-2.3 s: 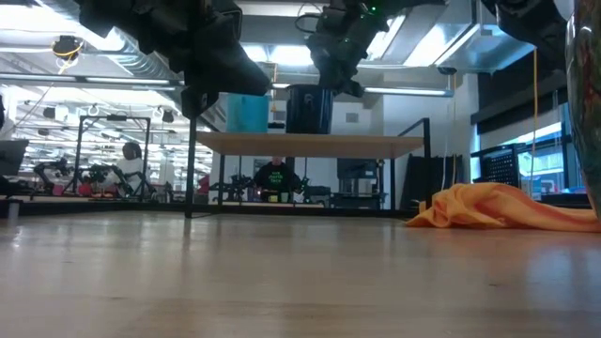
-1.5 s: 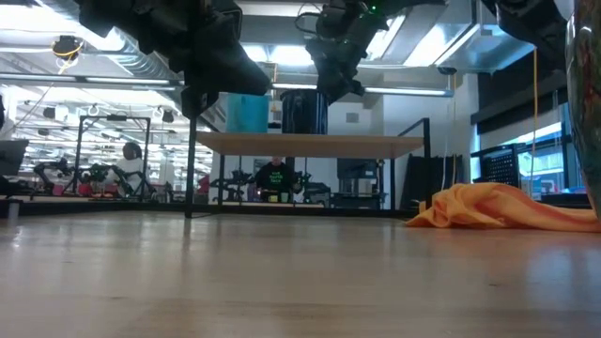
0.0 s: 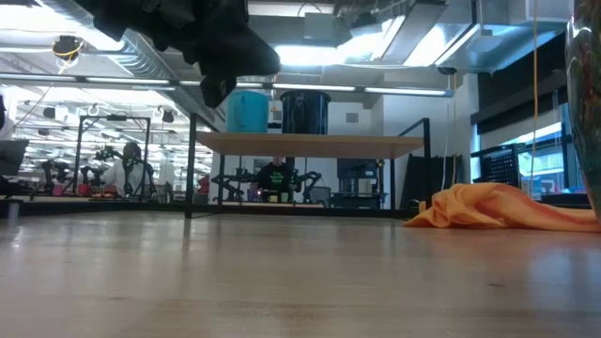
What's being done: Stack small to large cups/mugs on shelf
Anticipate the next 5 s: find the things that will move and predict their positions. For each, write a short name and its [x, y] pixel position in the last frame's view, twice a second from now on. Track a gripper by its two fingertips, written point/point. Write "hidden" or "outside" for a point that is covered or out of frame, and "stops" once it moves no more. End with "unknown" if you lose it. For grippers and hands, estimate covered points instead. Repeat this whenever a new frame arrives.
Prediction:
large teal and brown glazed mug: [590, 113] [590, 113] [590, 113] [590, 113] [590, 113] [565, 123] [452, 140] [379, 152] [365, 162] [350, 172] [345, 177]
robot's left gripper: [278, 67]/[279, 61] [277, 62]/[277, 56] [269, 77]/[269, 71] [268, 78]/[268, 71] [263, 86]/[263, 80] [258, 81]/[258, 74] [257, 81]/[256, 74] [257, 81]/[256, 74] [254, 77]/[253, 71] [250, 74]/[249, 67] [275, 132]/[275, 126]
robot's right gripper: outside outside outside outside outside outside/[599, 148] [456, 156]/[461, 159] [381, 155]/[387, 157] [358, 149]/[372, 156] [353, 149]/[374, 158] [365, 116]/[383, 127]

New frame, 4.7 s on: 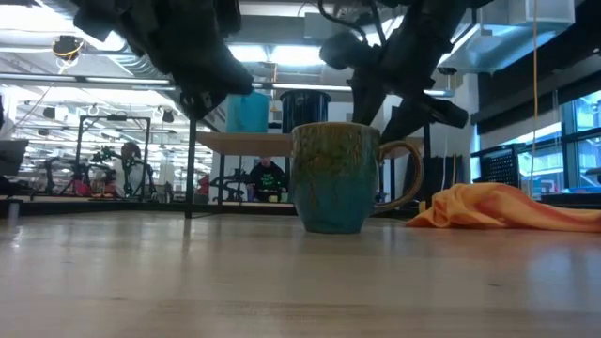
robot's left gripper: [250, 89]/[249, 82] [287, 161]/[289, 157] [296, 159]/[298, 155] [297, 160]/[300, 157] [297, 161]/[300, 158] [295, 159]/[296, 155] [302, 153]/[304, 149] [302, 153]/[304, 150] [304, 151]/[306, 148] [305, 152]/[306, 149] [299, 160]/[301, 157]
robot's right gripper: [354, 146]/[375, 156] [384, 112]/[403, 121] [401, 130]/[420, 139] [361, 114]/[381, 131] [352, 105]/[371, 123] [368, 98]/[382, 110] [408, 121]/[408, 121] [404, 133]/[405, 134] [393, 128]/[394, 129] [384, 123]/[385, 123] [394, 126]/[394, 127]

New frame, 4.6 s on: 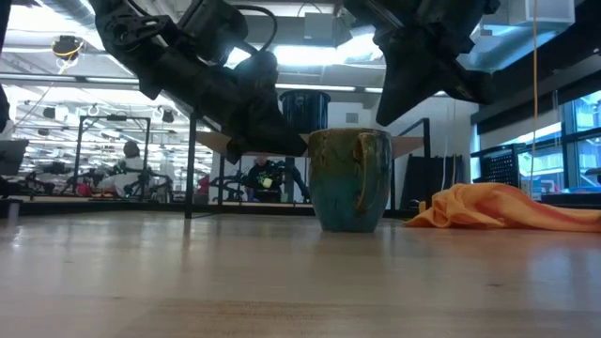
large teal and brown glazed mug: [350, 179] [350, 179] [350, 179] [350, 179] [350, 179] [350, 179] [350, 179] [350, 179] [356, 178] [362, 177] [363, 161]
robot's left gripper: [304, 152]/[306, 149] [296, 163]/[298, 160] [302, 155]/[304, 151] [304, 152]/[306, 149] [305, 151]/[306, 147] [300, 156]/[301, 152] [301, 150]/[302, 146] [309, 136]/[310, 132] stops
robot's right gripper: [383, 122]/[384, 122] [405, 129]/[405, 130] [398, 135]/[399, 135] [385, 142]/[386, 143] [377, 141]/[378, 141] [391, 130]/[396, 133] [401, 91]/[420, 102] [382, 124]/[403, 135] [374, 156]/[395, 165] [378, 158]/[385, 161] [380, 147]/[384, 149]

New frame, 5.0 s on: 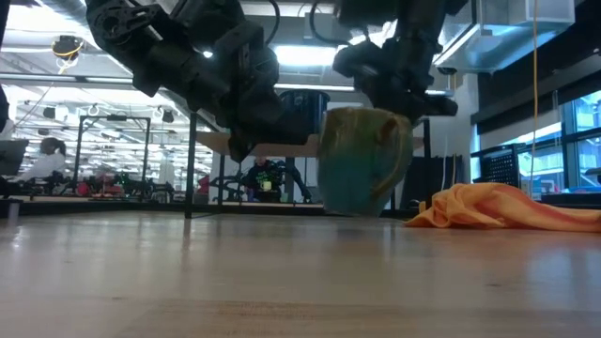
large teal and brown glazed mug: [363, 161] [378, 93] [377, 90] [372, 103] [366, 108] stops
robot's left gripper: [307, 140]/[308, 136] [306, 141]/[307, 137] [305, 140]/[306, 136] [297, 151]/[298, 147] [294, 154]/[295, 149] [295, 154]/[296, 150] [294, 155]/[295, 151] [297, 152]/[298, 148] outside outside outside
robot's right gripper: [380, 147]/[384, 149] [400, 80]/[403, 81] [402, 76]/[405, 77] [389, 91]/[392, 92] [382, 102]/[386, 103] [385, 101]/[389, 103] [380, 100]/[388, 102] [368, 52]/[376, 56] outside outside outside

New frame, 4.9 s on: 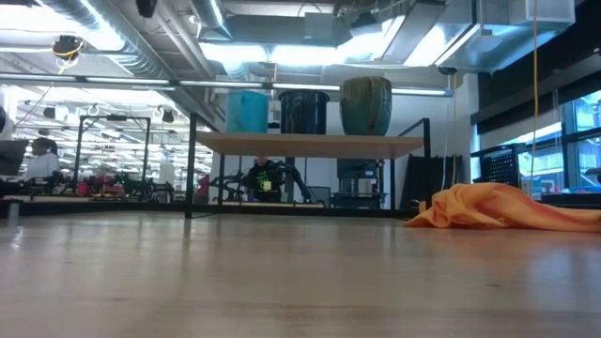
robot's left gripper: outside outside outside outside [144, 1]/outside [144, 1]/outside [147, 8]/[144, 2] [148, 11]/[146, 5] [151, 17]/[149, 11] [152, 20]/[149, 14] [153, 24]/[151, 18]

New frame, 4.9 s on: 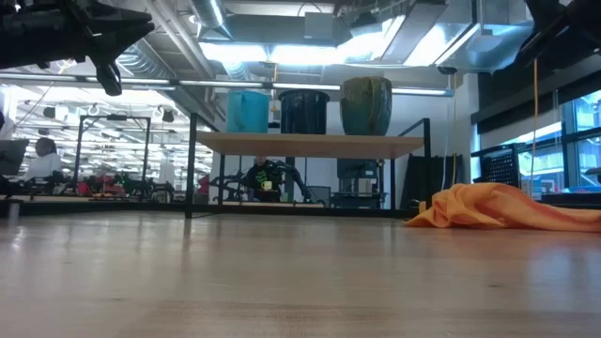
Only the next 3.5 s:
robot's left gripper: [153, 24]/[151, 18] [157, 43]/[155, 38] [159, 78]/[157, 74] stops
robot's right gripper: outside [483, 37]/[478, 49] [476, 89]/[473, 95] stops

